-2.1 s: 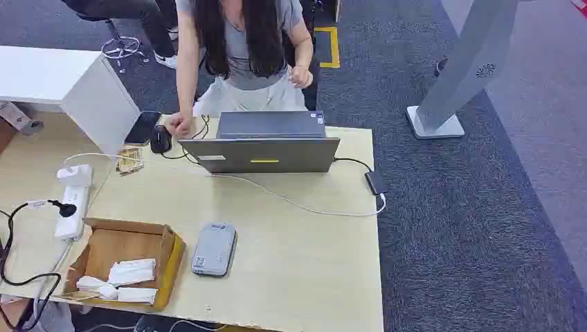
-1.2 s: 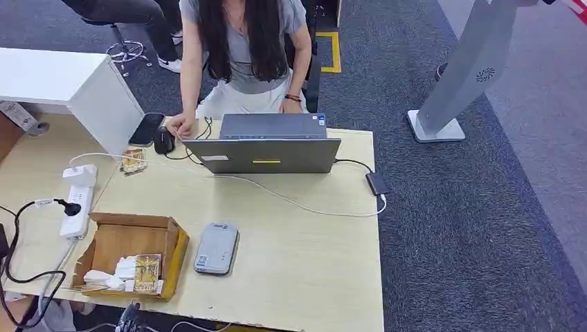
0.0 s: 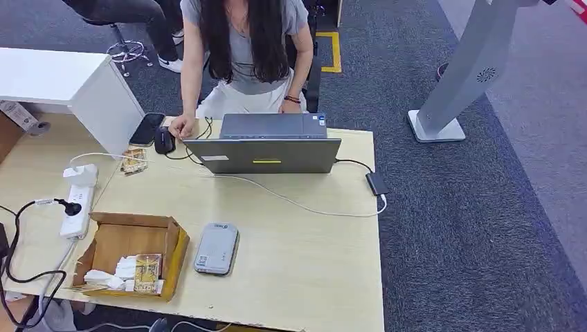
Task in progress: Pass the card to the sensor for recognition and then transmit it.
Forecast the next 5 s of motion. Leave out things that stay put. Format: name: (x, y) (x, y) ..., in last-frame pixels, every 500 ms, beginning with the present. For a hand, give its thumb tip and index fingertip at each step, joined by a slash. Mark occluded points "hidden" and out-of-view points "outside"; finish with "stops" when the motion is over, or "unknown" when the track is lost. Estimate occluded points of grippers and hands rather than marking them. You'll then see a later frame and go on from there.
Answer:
gold patterned card: (182, 135) (182, 135) (179, 134) (173, 131) (165, 126) (157, 125) (156, 134) (155, 133) (155, 138) (158, 153) (160, 168)
black smartphone with pink back: (148, 128) (148, 128) (148, 128) (148, 128) (148, 128) (145, 128) (143, 128) hidden hidden hidden (152, 116)
robot hand: (164, 320)/(147, 331) (128, 326)/(100, 310) (90, 319)/(50, 299) (105, 264)/(65, 234) (134, 197)/(95, 155) (158, 148)/(127, 98) (163, 144)/(144, 89) (162, 137)/(153, 108) (161, 140)/(159, 130) (160, 155)/(162, 147) (160, 171)/(165, 164)
human hand on the left: (185, 132)/(179, 138) (185, 132)/(179, 138) (185, 131)/(177, 137) (175, 125)/(167, 129) (164, 119)/(154, 120) (152, 115)/(144, 119) (150, 120)/(150, 126) (153, 120)/(160, 125) (157, 117)/(160, 122) (162, 115)/(155, 120) (168, 113)/(150, 117)
background person's hand: outside outside outside outside outside (102, 39)/(98, 47) (108, 40)/(103, 47) (111, 38)/(107, 45) stops

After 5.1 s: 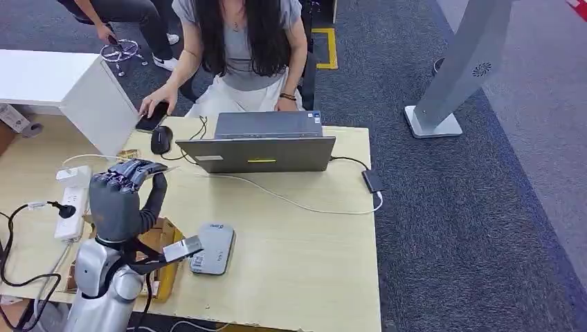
gold patterned card: (160, 171) (185, 219) (203, 243) (206, 246) (207, 247) (209, 247) (209, 247) (204, 239) (194, 205) (185, 155) (186, 111)
black smartphone with pink back: (152, 116) (195, 95) (223, 83) (222, 81) (221, 81) (220, 82) (220, 82) (221, 83) (221, 83) (223, 85) (251, 92)
robot hand: (160, 174)/(166, 167) (188, 221)/(196, 214) (204, 245)/(211, 238) (206, 247)/(212, 241) (208, 247)/(213, 240) (209, 246)/(214, 240) (209, 245)/(214, 240) (204, 238)/(209, 232) (194, 207)/(198, 200) (185, 158)/(187, 149) (185, 112)/(188, 102)
human hand on the left: (169, 113)/(150, 116) (205, 85)/(191, 98) (224, 77)/(216, 88) (221, 76)/(213, 85) (222, 72)/(212, 84) (223, 68)/(211, 82) (221, 71)/(209, 84) (216, 77)/(206, 88) (213, 80)/(203, 92) (203, 83)/(196, 98) (197, 77)/(201, 94)
human hand on the right: (274, 109)/(280, 117) (247, 86)/(245, 101) (230, 73)/(223, 89) (231, 74)/(222, 87) (231, 74)/(221, 88) (231, 74)/(220, 88) (231, 75)/(221, 88) (231, 76)/(221, 89) (231, 78)/(223, 90) (234, 80)/(230, 92) (259, 87)/(257, 99)

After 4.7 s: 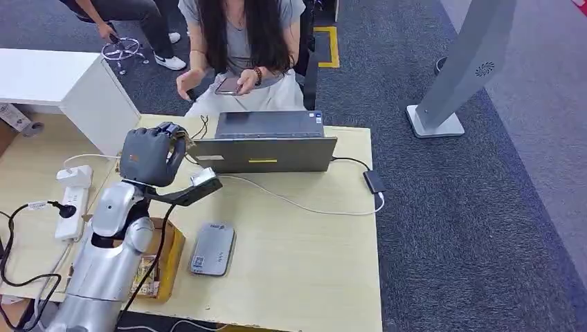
gold patterned card: (182, 140) (188, 91) (176, 78) (174, 112) (177, 144) (178, 152) stops
black smartphone with pink back: (230, 86) (265, 96) (280, 103) (279, 104) (271, 102) (256, 93) (239, 83) stops
robot hand: (182, 141)/(184, 132) (187, 93)/(190, 82) (173, 78)/(172, 64) (171, 100)/(164, 50) (180, 119)/(172, 63) (181, 165)/(173, 117) (181, 218)/(173, 180) (178, 275)/(177, 233) (163, 305)/(167, 254) (122, 309)/(116, 252) (86, 315)/(69, 259)
human hand on the left: (194, 83)/(190, 100) (199, 73)/(209, 91) (180, 73)/(188, 93) (169, 98)/(180, 112) (194, 105)/(196, 115) (209, 95)/(208, 105) (218, 81)/(219, 93) (224, 75)/(223, 89) stops
human hand on the right: (239, 82)/(235, 94) (272, 90)/(272, 103) (286, 98)/(288, 109) (285, 100)/(287, 110) (279, 96)/(280, 107) (264, 87)/(264, 99) (248, 78)/(246, 90) (243, 74)/(240, 87) (244, 74)/(242, 87) (245, 74)/(244, 87) (245, 76)/(246, 88)

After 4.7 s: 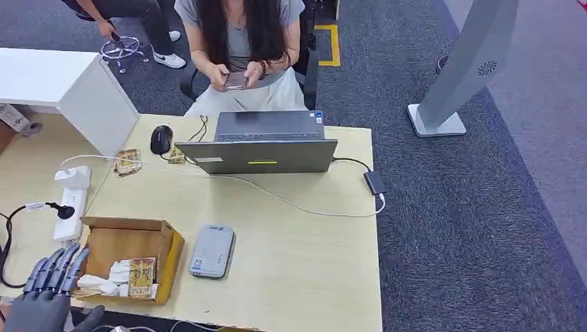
gold patterned card: (178, 155) (178, 155) (178, 155) (178, 155) (178, 155) (178, 155) (178, 154) (181, 147) (187, 135) (190, 134) (192, 136)
gold patterned card: (141, 278) (141, 278) (141, 278) (141, 278) (141, 278) (141, 278) (141, 278) (141, 278) (141, 282) (142, 298) (142, 298)
gold patterned card: (83, 293) (83, 293) (83, 293) (83, 293) (83, 293) (83, 293) (83, 293) (83, 293) (84, 296) (85, 314) (86, 313)
yellow cardboard box: (124, 260) (124, 260) (124, 260) (124, 260) (124, 260) (124, 260) (124, 260) (124, 260) (122, 267) (114, 293) (114, 293)
black smartphone with pink back: (236, 82) (236, 83) (231, 86) (202, 96) (173, 107) (150, 116) (149, 124) stops
robot hand: (101, 309)/(87, 250) (75, 320)/(57, 264) (57, 327)/(34, 274) (68, 320)/(44, 266) (79, 312)/(54, 258) (87, 306)/(62, 251) (85, 304)/(60, 250) (83, 302)/(64, 257) (77, 293)/(82, 284) (79, 295)/(86, 288) (79, 295)/(87, 288)
human hand on the left: (227, 73)/(226, 90) (228, 75)/(226, 90) (225, 79)/(221, 92) (205, 92)/(192, 99) (185, 104)/(163, 106) (171, 115)/(145, 114) (184, 119)/(168, 127) (193, 129)/(186, 140) (196, 123)/(188, 129) (201, 123)/(193, 131) (201, 125)/(192, 135)
human hand on the right: (246, 74)/(246, 87) (245, 76)/(247, 89) (245, 80)/(249, 91) (253, 89)/(258, 99) (260, 97)/(266, 107) (268, 105)/(274, 114) (278, 108)/(283, 116) stops

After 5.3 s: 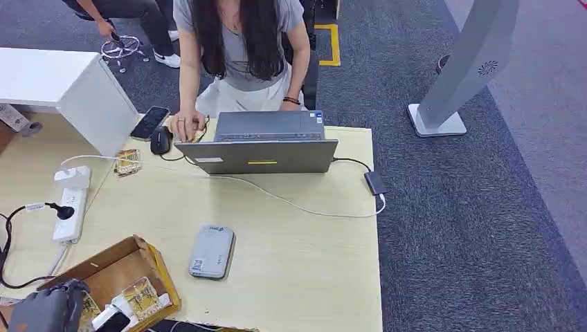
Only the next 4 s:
gold patterned card: (86, 313) (94, 278) (100, 273) (96, 205) (96, 142) (111, 114) (137, 124) (164, 134) (180, 140)
robot hand: (80, 293)/(87, 287) (84, 257)/(94, 251) (91, 254)/(99, 248) (85, 186)/(93, 181) (85, 124)/(93, 119) (84, 107)/(84, 98) (70, 144)/(52, 127) (56, 181)/(19, 157) (48, 204)/(0, 174)
human hand on the left: (202, 127)/(191, 138) (202, 127)/(191, 139) (135, 107)/(127, 124) (133, 126)/(109, 143) (122, 126)/(99, 140) (117, 113)/(106, 122) (137, 122)/(126, 130) (157, 132)/(145, 138) (169, 138)/(157, 142)

